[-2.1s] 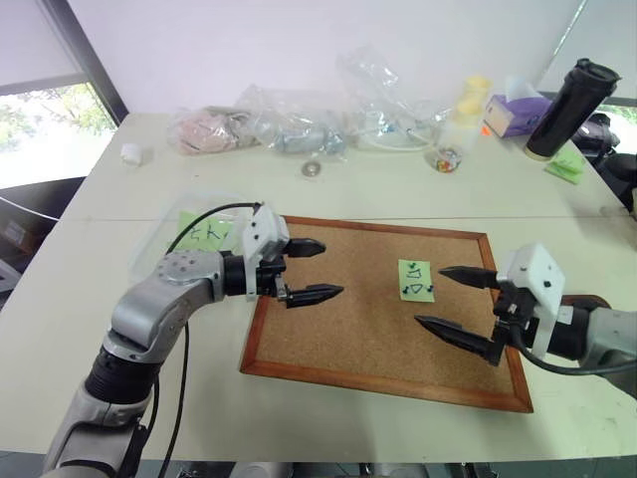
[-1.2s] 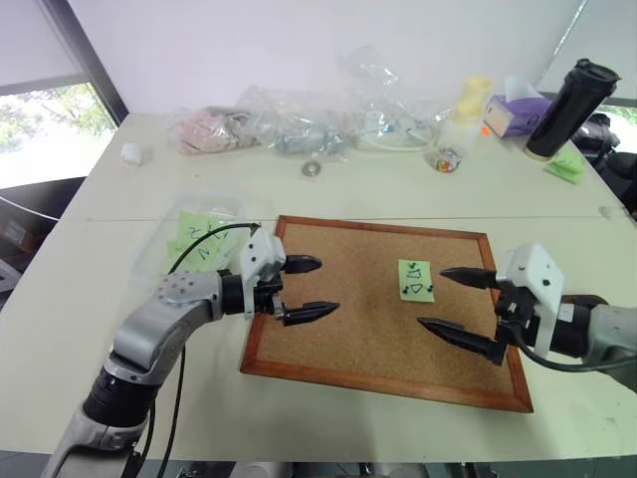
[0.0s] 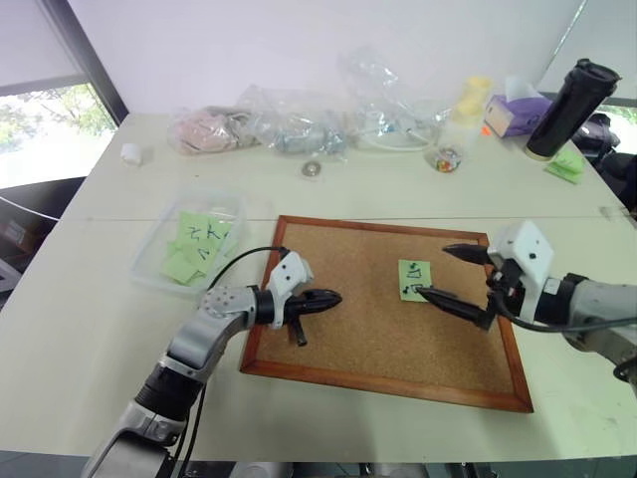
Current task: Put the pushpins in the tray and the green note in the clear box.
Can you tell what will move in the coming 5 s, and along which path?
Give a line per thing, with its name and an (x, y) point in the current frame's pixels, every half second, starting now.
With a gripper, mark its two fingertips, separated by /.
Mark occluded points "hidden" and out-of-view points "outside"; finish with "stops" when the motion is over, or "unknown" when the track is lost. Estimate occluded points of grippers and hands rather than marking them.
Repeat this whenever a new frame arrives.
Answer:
green pushpin: (412, 266) (412, 266) (410, 266) (424, 251) (468, 246) (528, 283) (587, 320) (547, 298) (555, 301) (551, 301) (549, 300)
right gripper: (415, 289)/(442, 249) (403, 271)/(430, 243) (403, 271)/(420, 254) (420, 251)/(424, 248) (466, 246)/(469, 243) (525, 283)/(529, 280) (584, 320)/(589, 317) (549, 292)/(594, 293) (412, 292)/(444, 270) (415, 300)/(438, 283) (435, 283)/(439, 280)

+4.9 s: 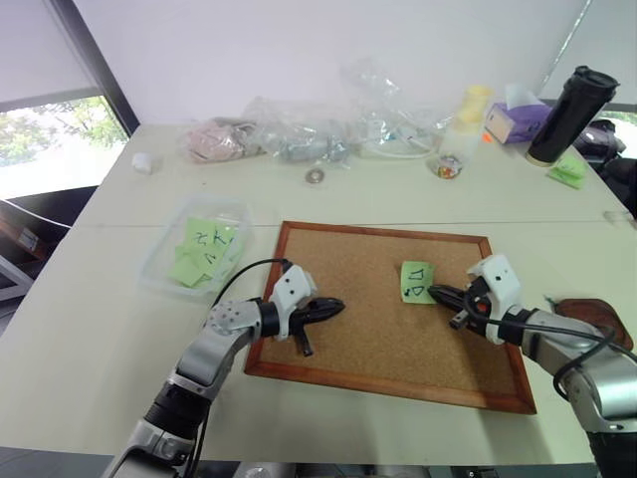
dark blue pushpin: (431, 291) (468, 254) (552, 291) (593, 317) (588, 315) (583, 313) hidden hidden hidden hidden hidden
blue pushpin: (407, 292) (408, 293) (409, 293) (410, 294) (409, 293) (408, 293) (406, 291) (402, 287) (396, 292) (388, 298) (388, 297)
green note with drawn shapes: (417, 283) (419, 283) (420, 283) (421, 283) (420, 283) (419, 283) (417, 279) (414, 273) (408, 273) (400, 278) (395, 282)
left gripper: (345, 306)/(342, 302) (346, 306)/(343, 302) (347, 306)/(344, 302) (347, 307)/(344, 303) (347, 306)/(344, 303) (346, 306)/(343, 303) (345, 306)/(342, 303) (345, 306)/(342, 303) (346, 306)/(343, 302) (373, 308)/(356, 274) (397, 288)/(377, 261)
right gripper: (427, 291)/(431, 288) (465, 254)/(469, 251) (550, 291)/(554, 288) (585, 316)/(595, 311) (498, 313)/(516, 297) (411, 309)/(436, 283) (393, 299)/(413, 278) (395, 290)/(405, 280) (392, 292)/(396, 288) (384, 298)/(388, 293) (384, 298)/(388, 292)

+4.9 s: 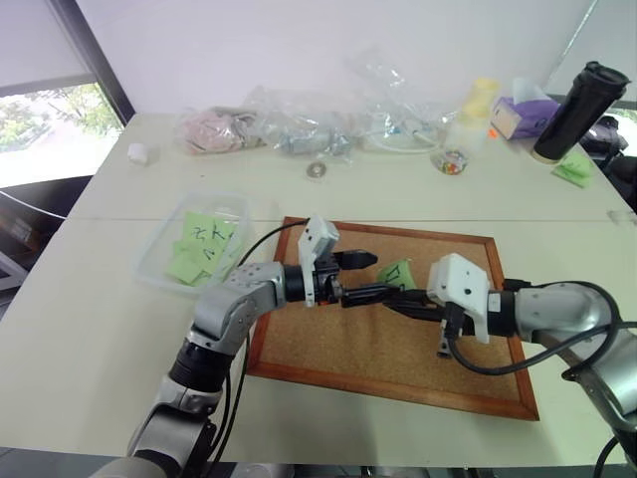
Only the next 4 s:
blue pushpin: (385, 302) (399, 278) (427, 249) (585, 291) (606, 325) (589, 330) hidden hidden hidden
green note with drawn shapes: (397, 281) (389, 286) (373, 292) (375, 296) (380, 300) (372, 297) (292, 210) (191, 225) (197, 239)
left gripper: (400, 290)/(378, 259) (387, 283)/(374, 267) (368, 280)/(363, 276) (369, 284)/(364, 280) (374, 287)/(369, 283) (367, 285)/(362, 281) (281, 201)/(277, 197) (182, 220)/(177, 216) (260, 239)/(230, 210)
right gripper: (381, 303)/(385, 297) (396, 279)/(400, 275) (424, 250)/(428, 245) (582, 290)/(586, 287) (602, 324)/(608, 321) (558, 289)/(600, 283) (384, 293)/(398, 249) (365, 296)/(375, 251) (386, 301)/(399, 259)

